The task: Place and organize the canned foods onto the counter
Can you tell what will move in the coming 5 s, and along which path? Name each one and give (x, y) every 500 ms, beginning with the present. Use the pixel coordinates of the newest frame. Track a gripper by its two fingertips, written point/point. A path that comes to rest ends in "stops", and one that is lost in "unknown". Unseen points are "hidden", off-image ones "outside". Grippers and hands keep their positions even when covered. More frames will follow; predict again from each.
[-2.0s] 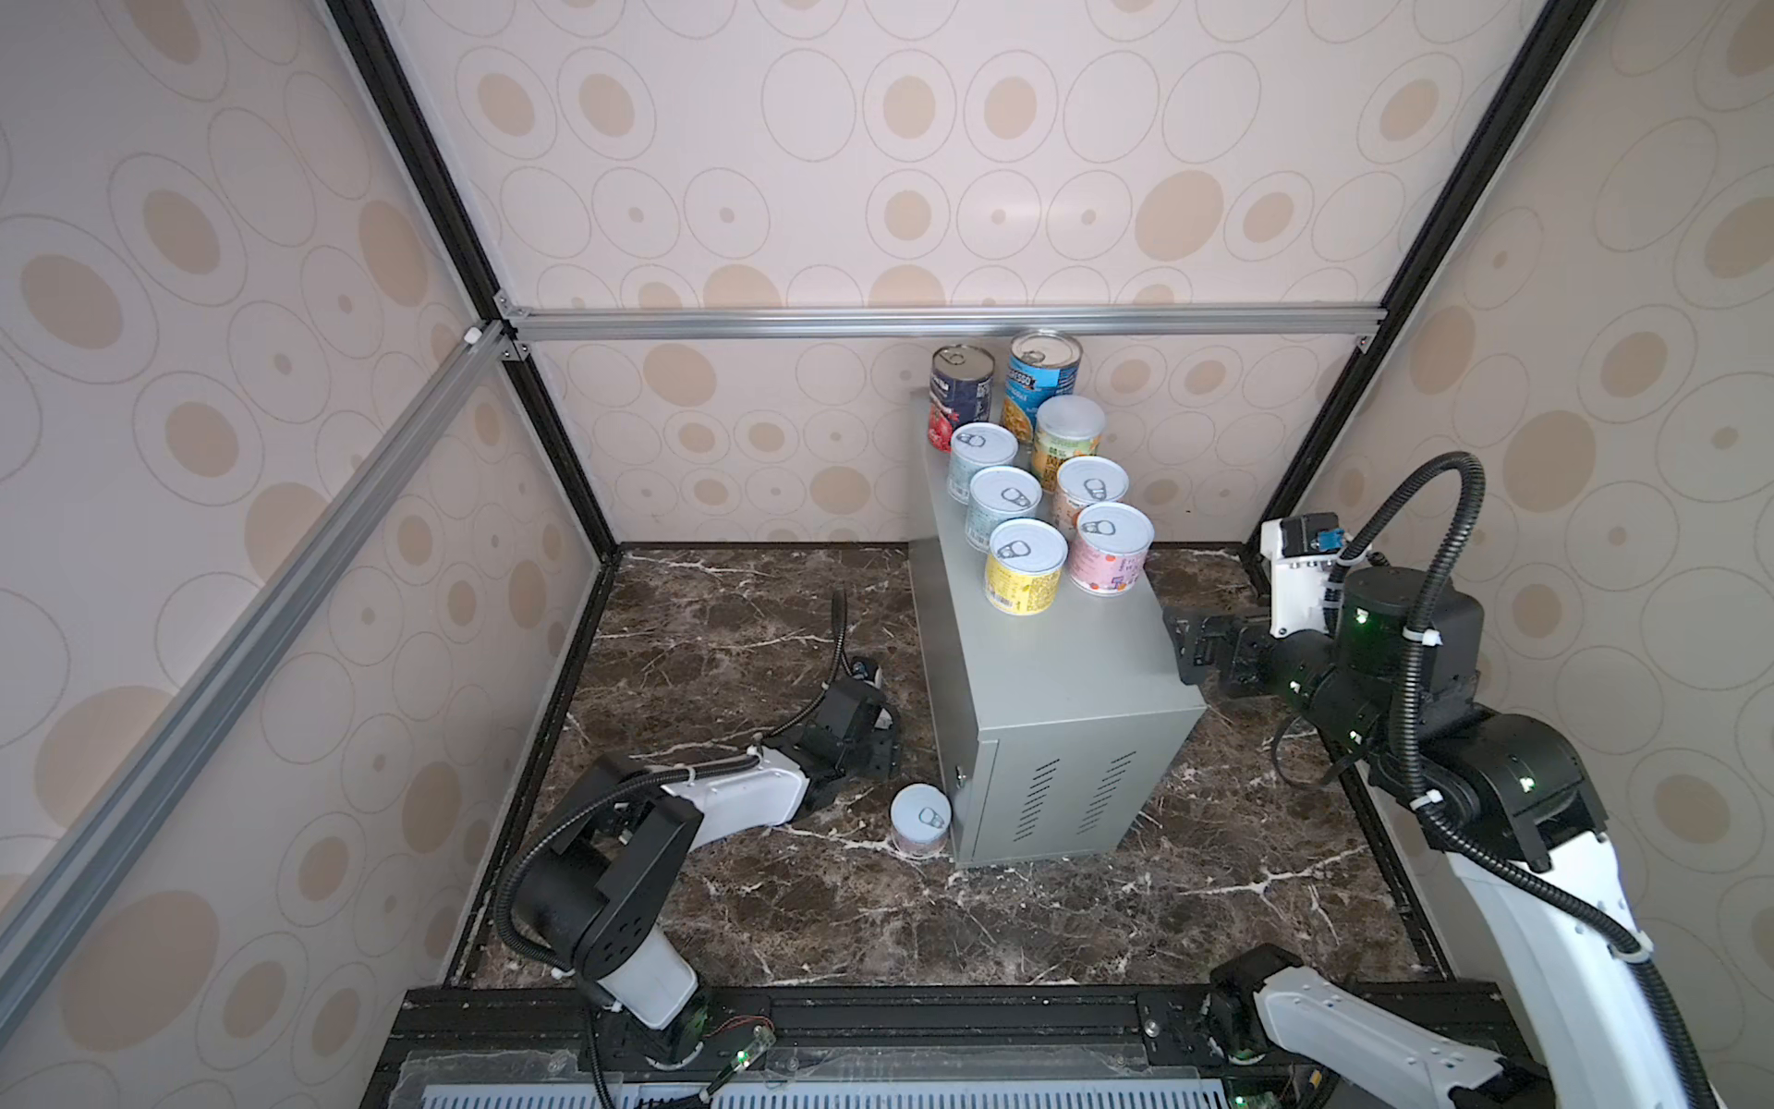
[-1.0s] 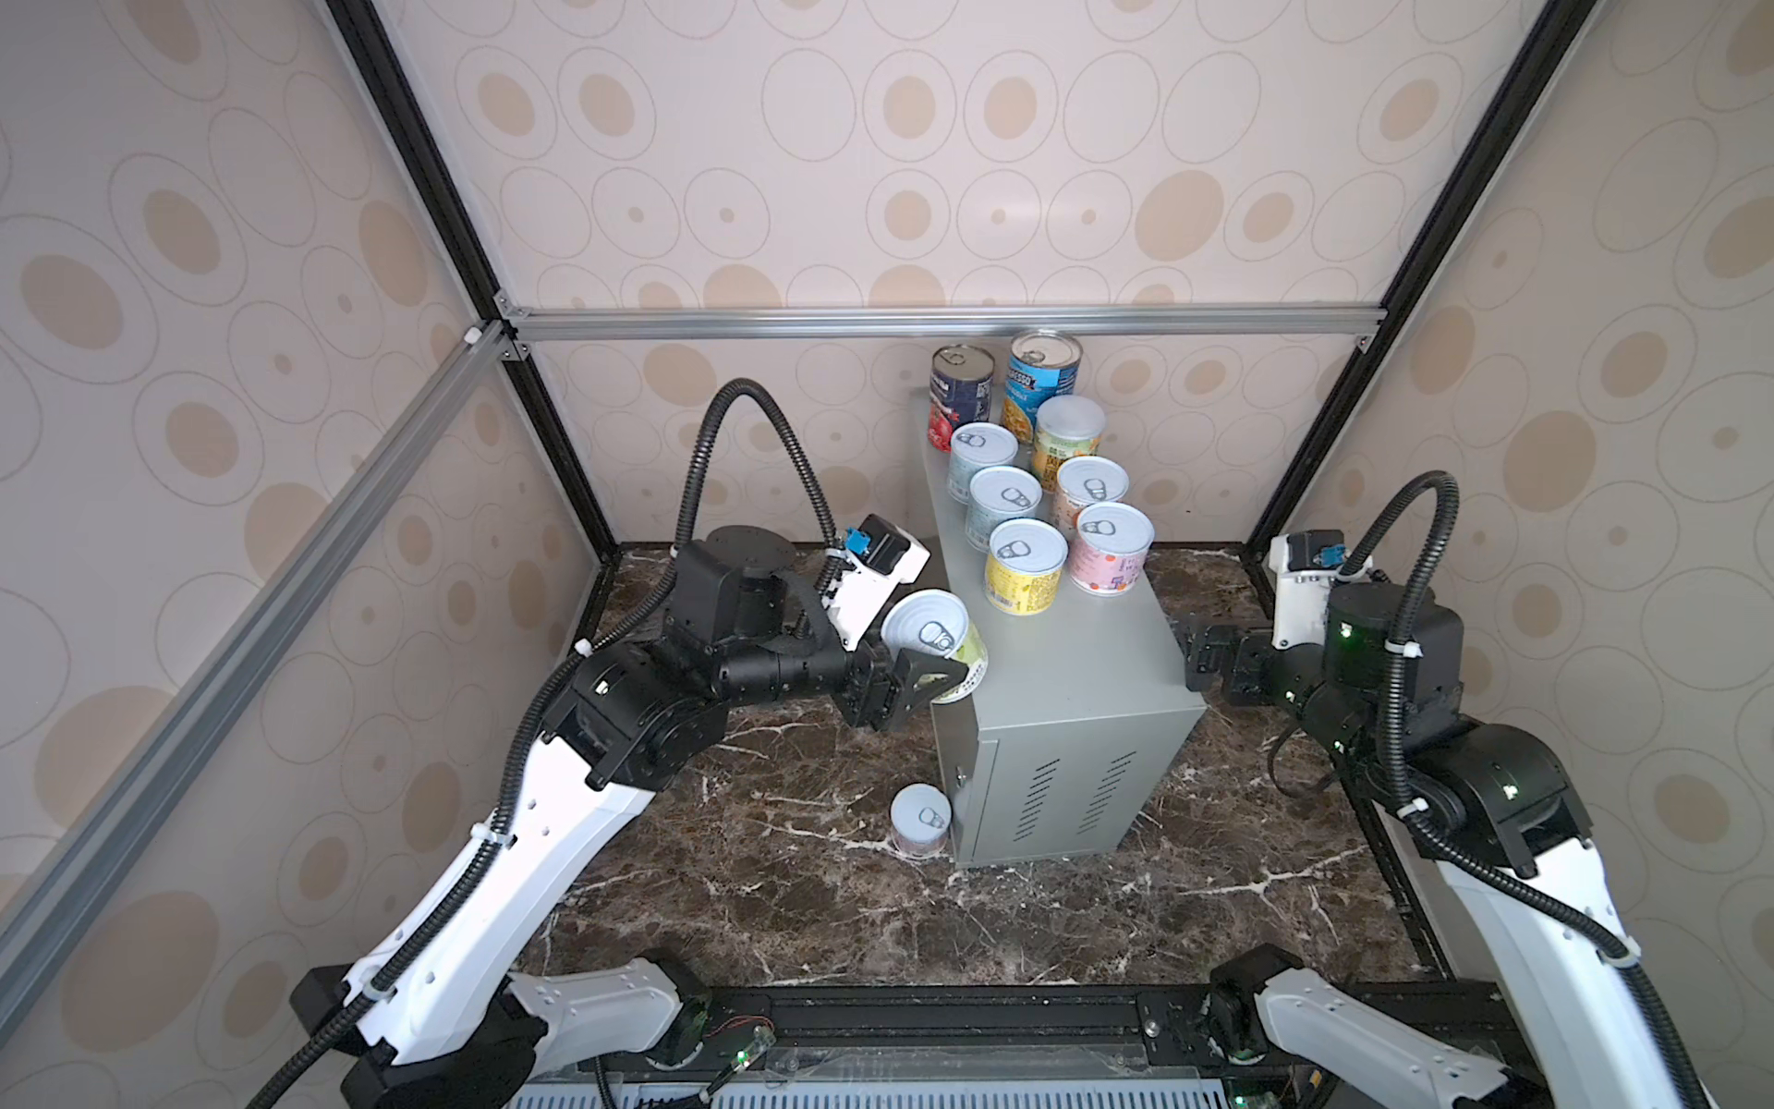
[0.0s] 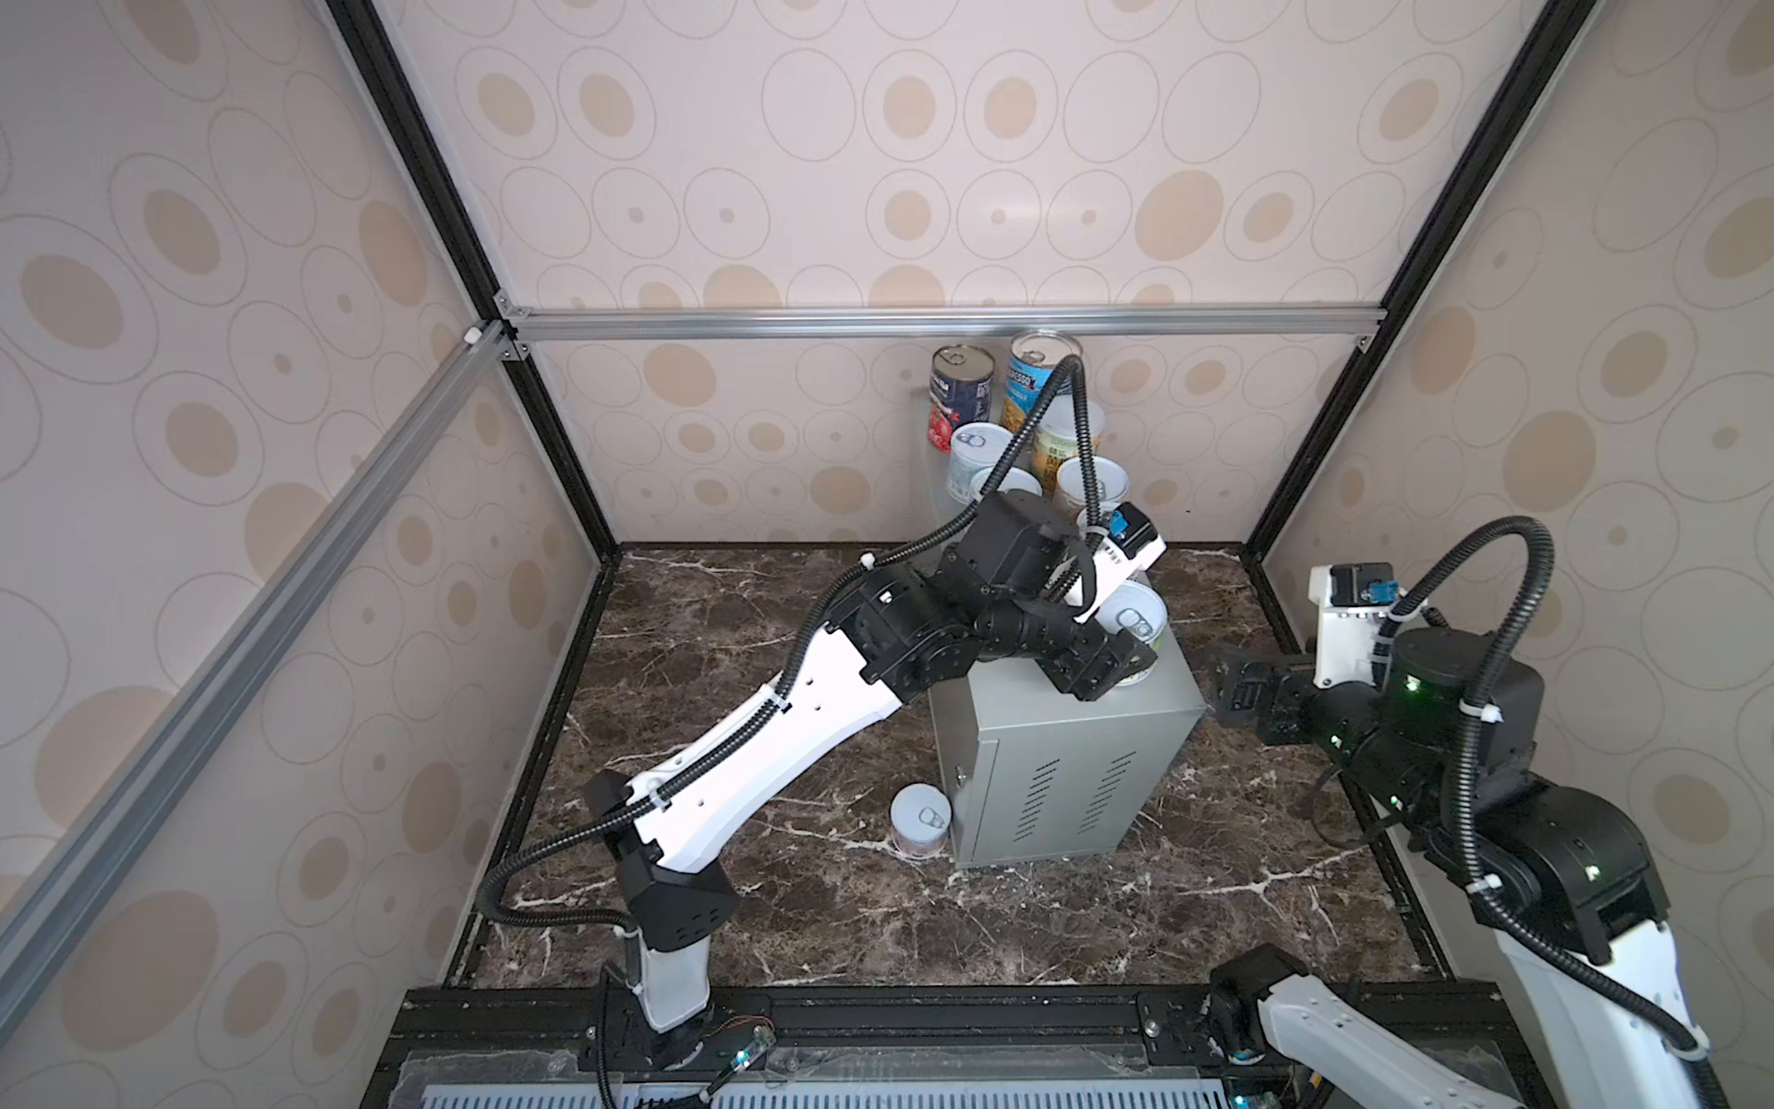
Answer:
robot's left gripper: (1102, 608)/(1149, 660) (1121, 600)/(1173, 657) (984, 551)/(1055, 633) (843, 570)/(923, 625) (830, 575)/(907, 625) (828, 584)/(901, 630) (821, 579)/(892, 623) (820, 579)/(892, 621) (806, 673)/(875, 697) (822, 758)/(892, 775) (858, 827)/(924, 853)
robot's right gripper: (1209, 644)/(1307, 641) (1200, 682)/(1293, 665) (1140, 679)/(1217, 648) (1107, 656)/(1179, 624) (1104, 633)/(1171, 614) (1097, 614)/(1157, 597) (1091, 605)/(1153, 588) (1092, 615)/(1173, 590) (1212, 586)/(1320, 573) (1238, 601)/(1347, 603) (1240, 627)/(1343, 634)

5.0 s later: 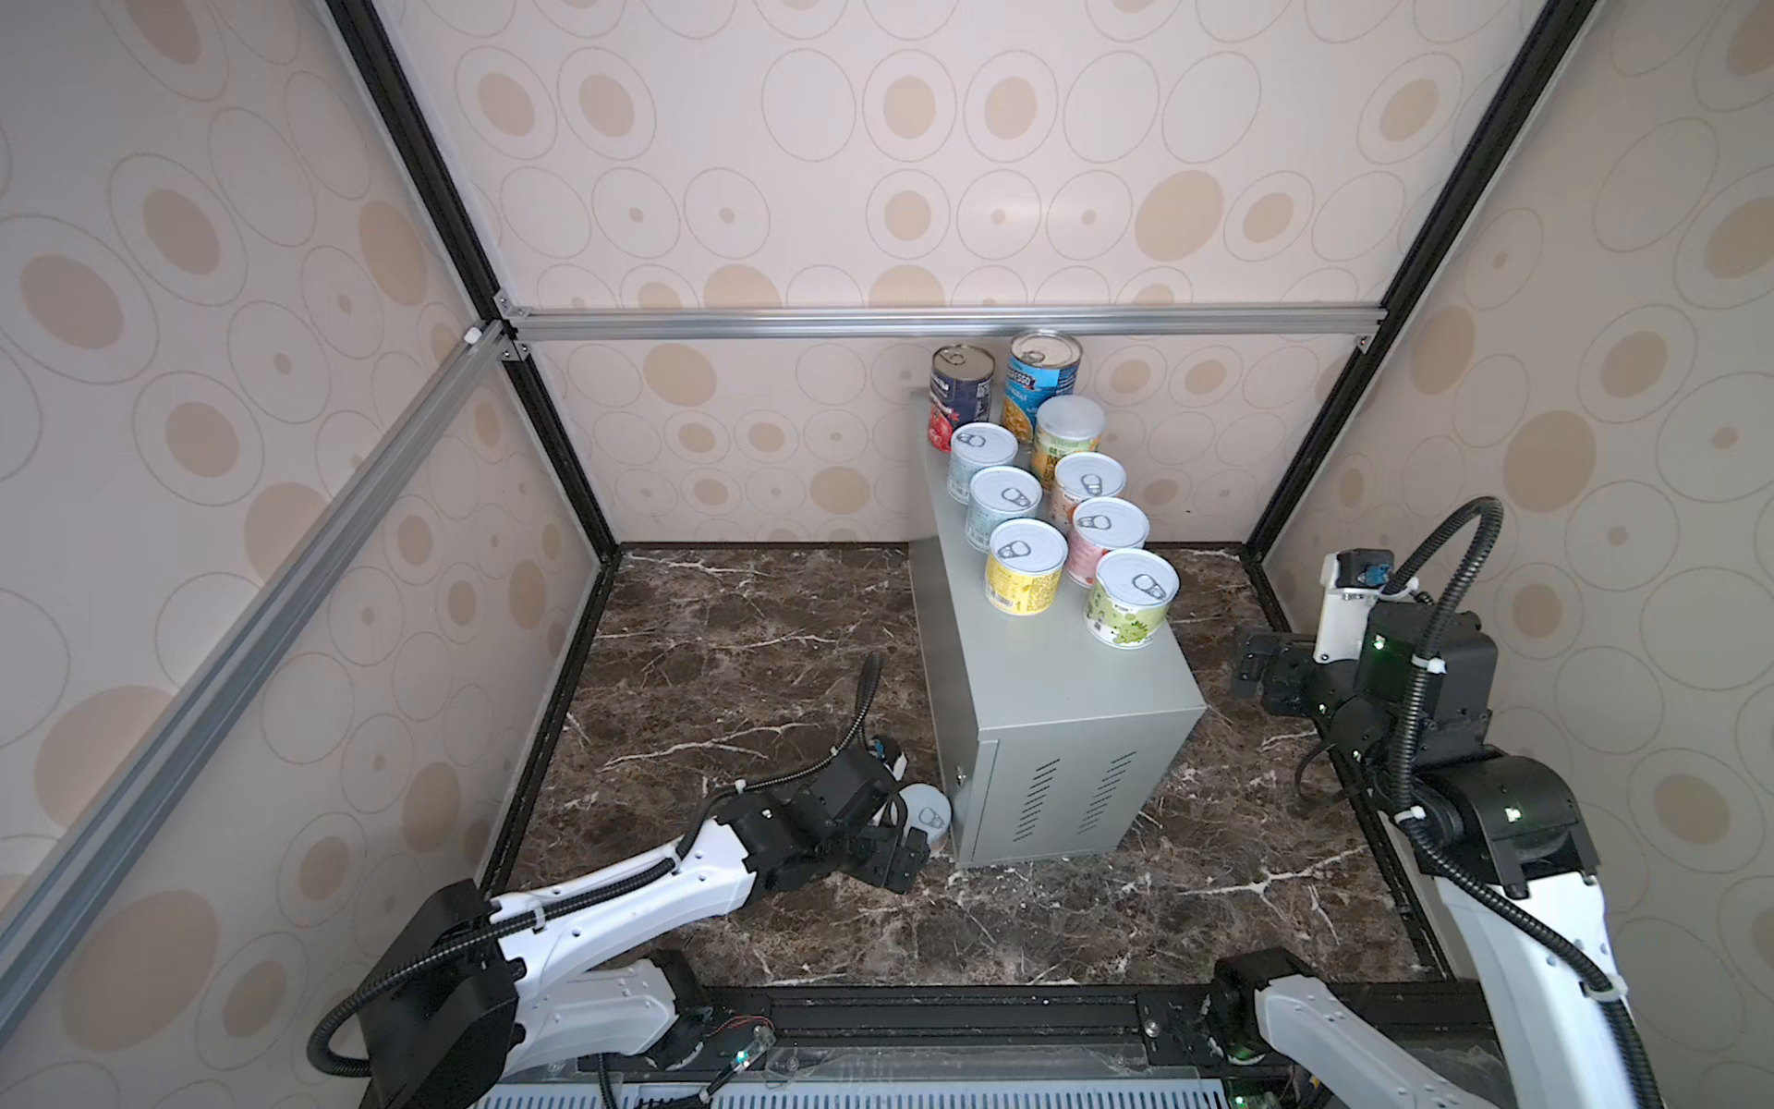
pink fruit-label can: (920, 821) (920, 821) (915, 807) (889, 745) (889, 673) (924, 622) (1016, 640) (1044, 640) stops
robot's left gripper: (859, 829)/(925, 855) (878, 820)/(943, 845) (885, 801)/(945, 826) (854, 775)/(905, 791) (867, 653)/(920, 683) (898, 597)/(951, 641) (998, 614)/(1045, 664) (1030, 611)/(1078, 664) (999, 616)/(1062, 684) (986, 633)/(1044, 698) (993, 630)/(1049, 682)
robot's right gripper: (1241, 628)/(1344, 635) (1243, 633)/(1345, 639) (1239, 630)/(1340, 635) (1237, 623)/(1339, 626) (1231, 614)/(1332, 615) (1225, 607)/(1324, 607) stops

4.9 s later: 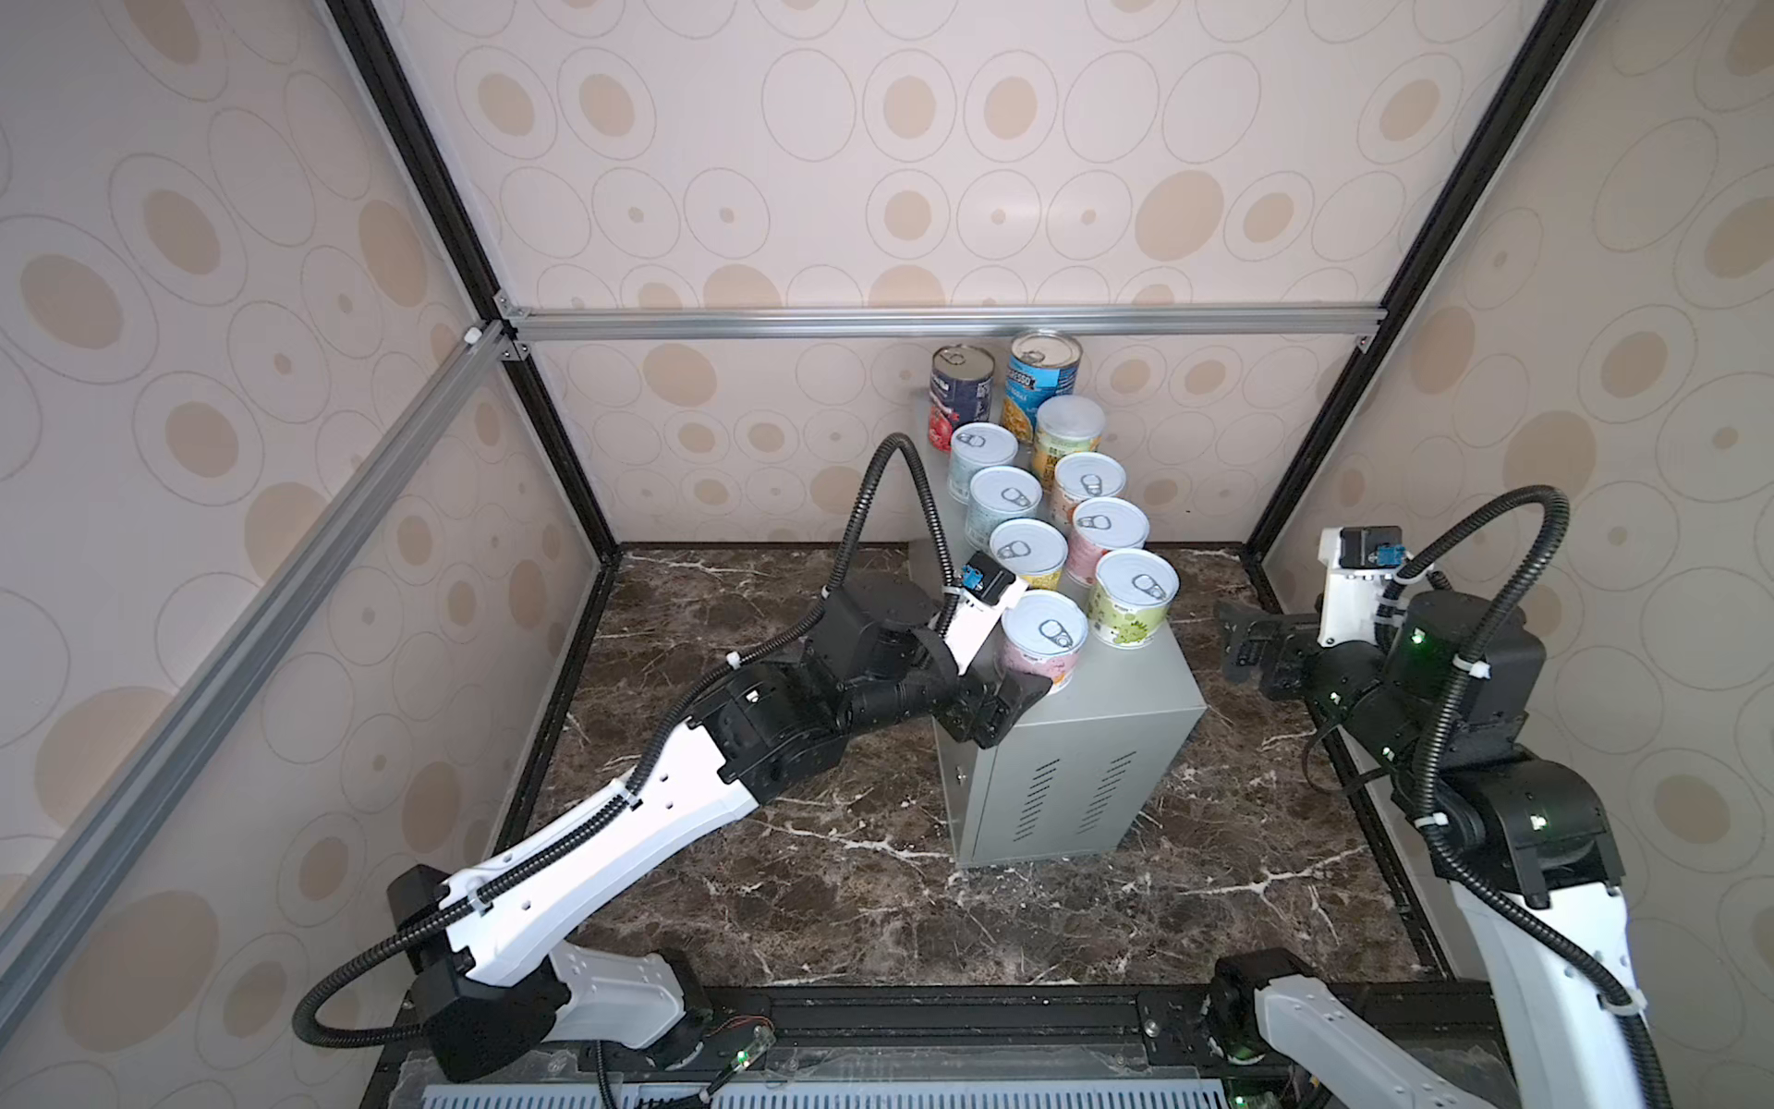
pink fruit-label can: (1039, 638) (1039, 629) (1042, 624) (1045, 621) (1047, 617) (1045, 610) stops
robot's left gripper: (991, 631)/(1048, 685) (996, 628)/(1048, 675) (1003, 626)/(1054, 671) (1008, 625)/(1057, 668) (1008, 620)/(1058, 662) (1001, 610)/(1051, 650) (989, 608)/(1040, 649) (987, 607)/(1039, 646) (982, 603)/(1035, 640) (994, 604)/(1044, 643) (961, 596)/(1030, 646)

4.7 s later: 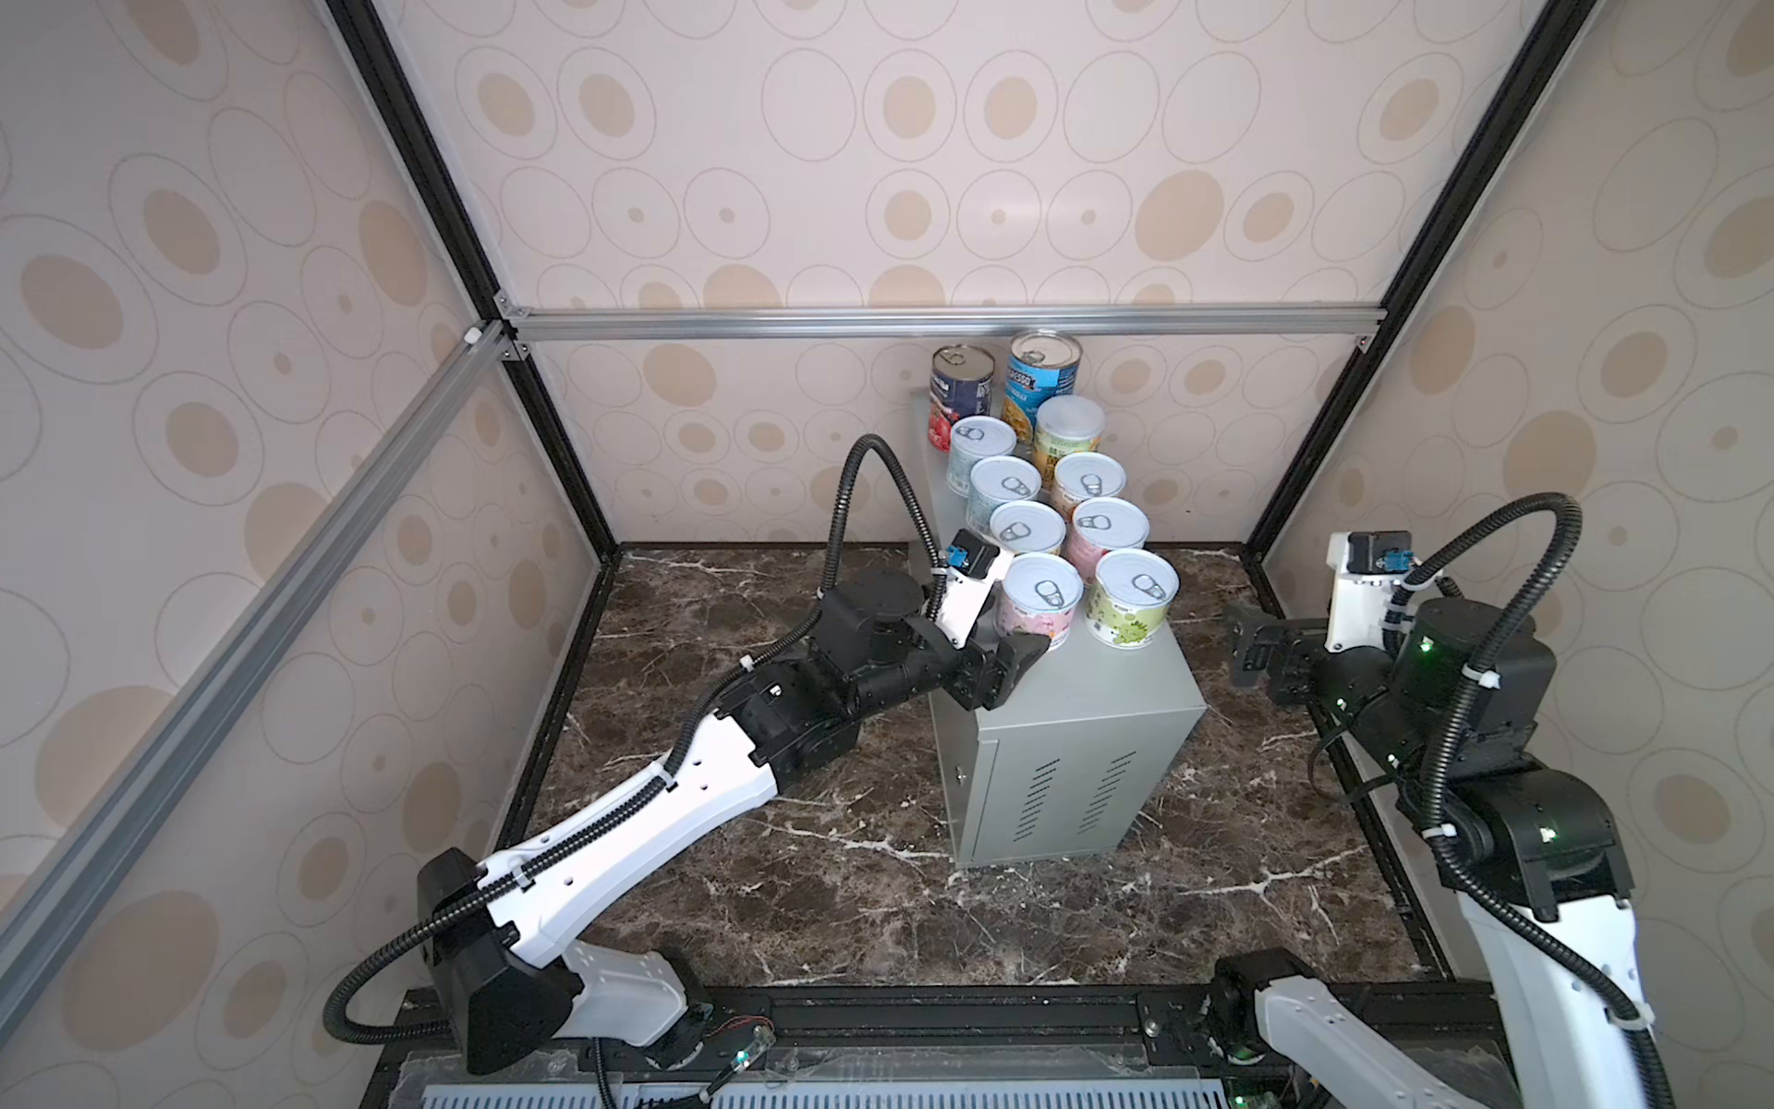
robot's left gripper: (996, 603)/(1046, 643) (918, 561)/(992, 605) (918, 478)/(997, 513) (923, 476)/(1002, 507) (926, 482)/(1004, 512) (916, 481)/(995, 509) (915, 481)/(995, 510) (909, 458)/(989, 486) (912, 443)/(991, 469) stops

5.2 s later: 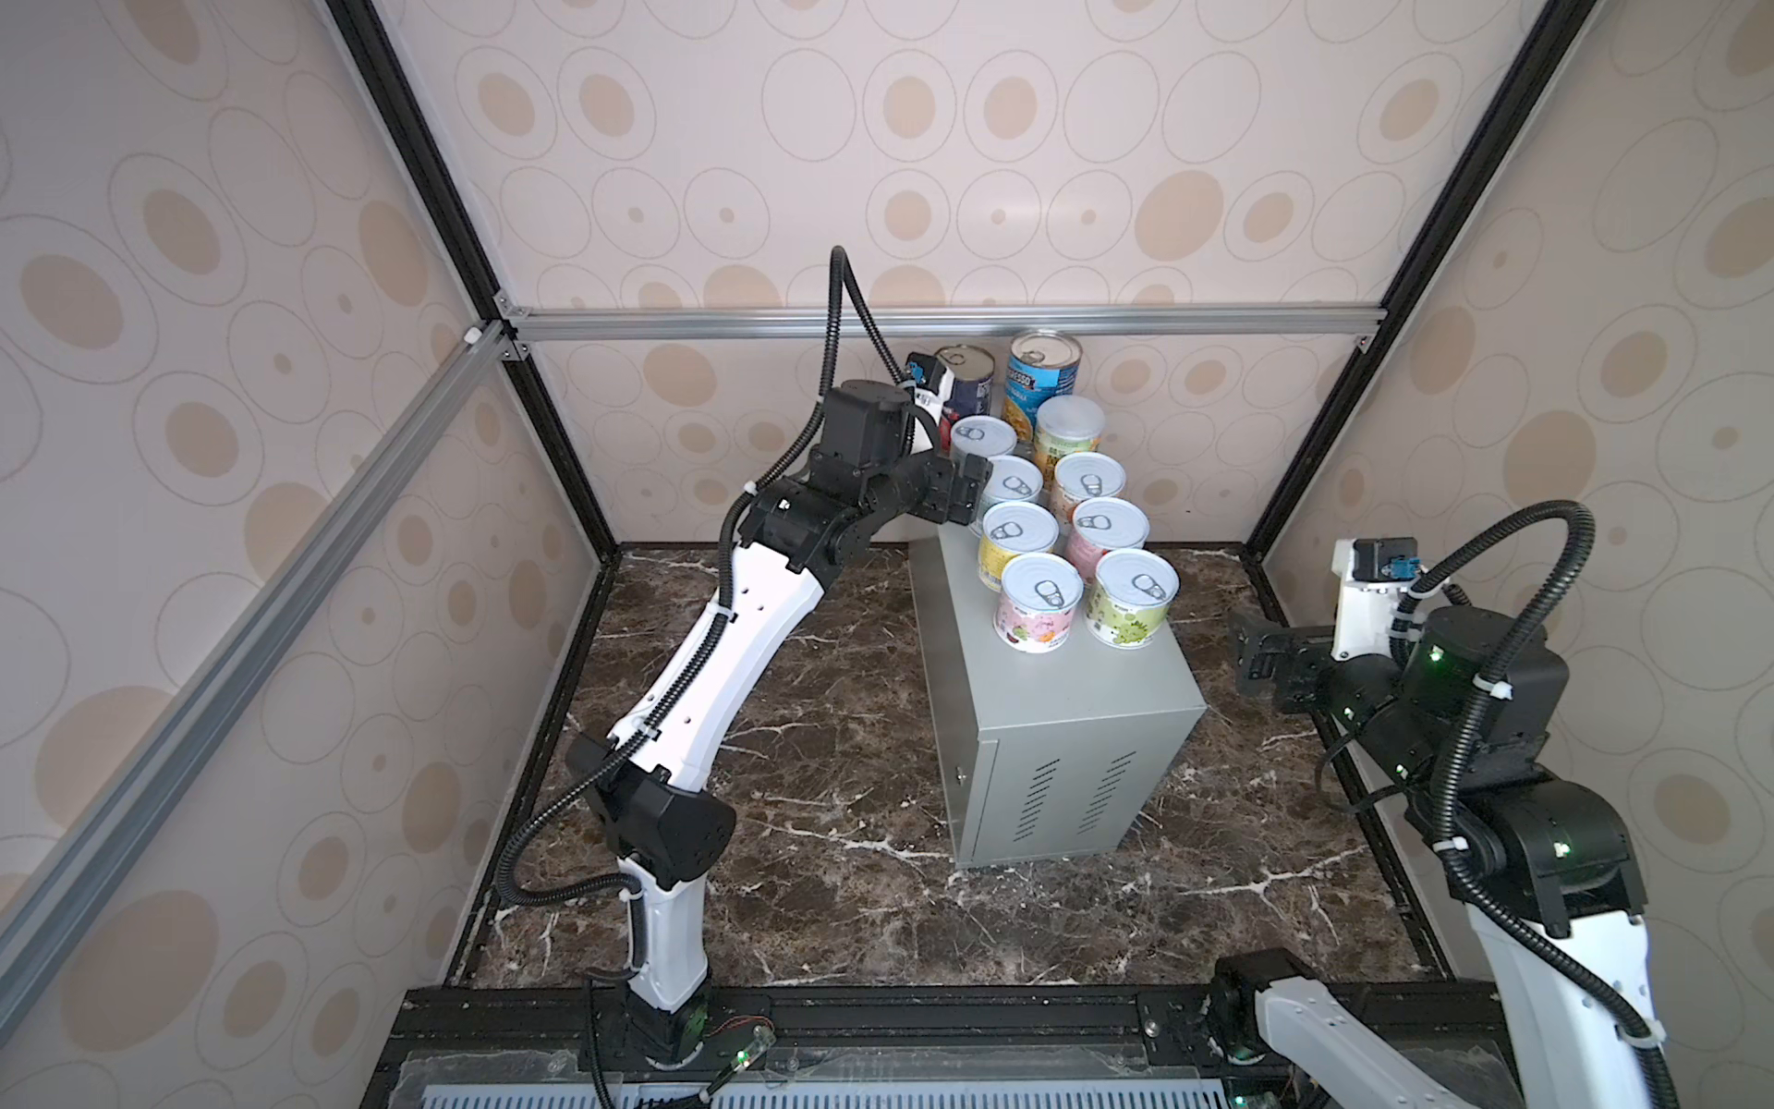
robot's left gripper: (909, 444)/(985, 467) (904, 444)/(981, 465) (900, 444)/(977, 465) (894, 445)/(971, 466) (900, 441)/(977, 465) (817, 445)/(907, 472) (699, 582)/(785, 593) (673, 665)/(747, 660) (663, 696)/(734, 688) stops
robot's right gripper: (1233, 611)/(1335, 606) (1233, 611)/(1335, 606) (1233, 612)/(1335, 607) (1232, 613)/(1333, 608) (1231, 614)/(1332, 609) (1233, 614)/(1335, 609) (1276, 586)/(1381, 598) (1222, 642)/(1300, 660) (1183, 693)/(1251, 712) (1137, 683)/(1204, 688) (1145, 691)/(1213, 699)

